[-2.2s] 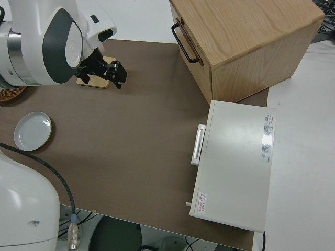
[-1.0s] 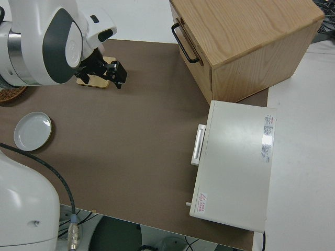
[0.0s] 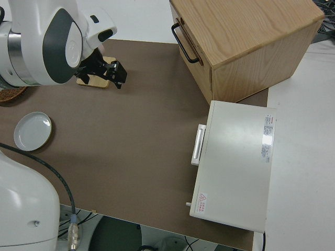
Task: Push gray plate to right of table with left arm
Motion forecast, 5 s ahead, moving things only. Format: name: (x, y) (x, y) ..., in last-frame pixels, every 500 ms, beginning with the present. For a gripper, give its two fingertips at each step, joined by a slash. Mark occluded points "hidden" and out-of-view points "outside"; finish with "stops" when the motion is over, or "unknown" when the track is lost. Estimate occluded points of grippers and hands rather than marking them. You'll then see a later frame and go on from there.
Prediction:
gray plate: (33, 131) (33, 131) (33, 131) (33, 131) (33, 131) (33, 131) (33, 131) (33, 131) (33, 131) (37, 132) (42, 133)
left gripper: outside outside outside outside outside outside outside outside (19, 136)/(18, 139) (23, 136)/(21, 139) (27, 136)/(26, 139)

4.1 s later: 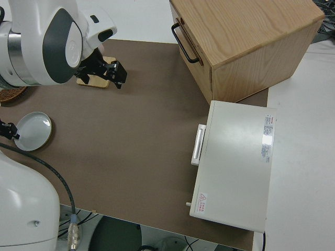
gray plate: (33, 131) (38, 132) (43, 133) (49, 135) (60, 137) (72, 140) (84, 143) (96, 145) (101, 146) (106, 147) (108, 147)
left gripper: (19, 136)/(18, 139) (24, 136)/(23, 139) (28, 136)/(27, 139) (34, 137)/(32, 139) (44, 140)/(43, 142) (56, 143)/(55, 146) (67, 146)/(66, 149) (78, 149)/(78, 153) (82, 147)/(82, 150) (86, 144)/(86, 147) (76, 134)/(75, 137)

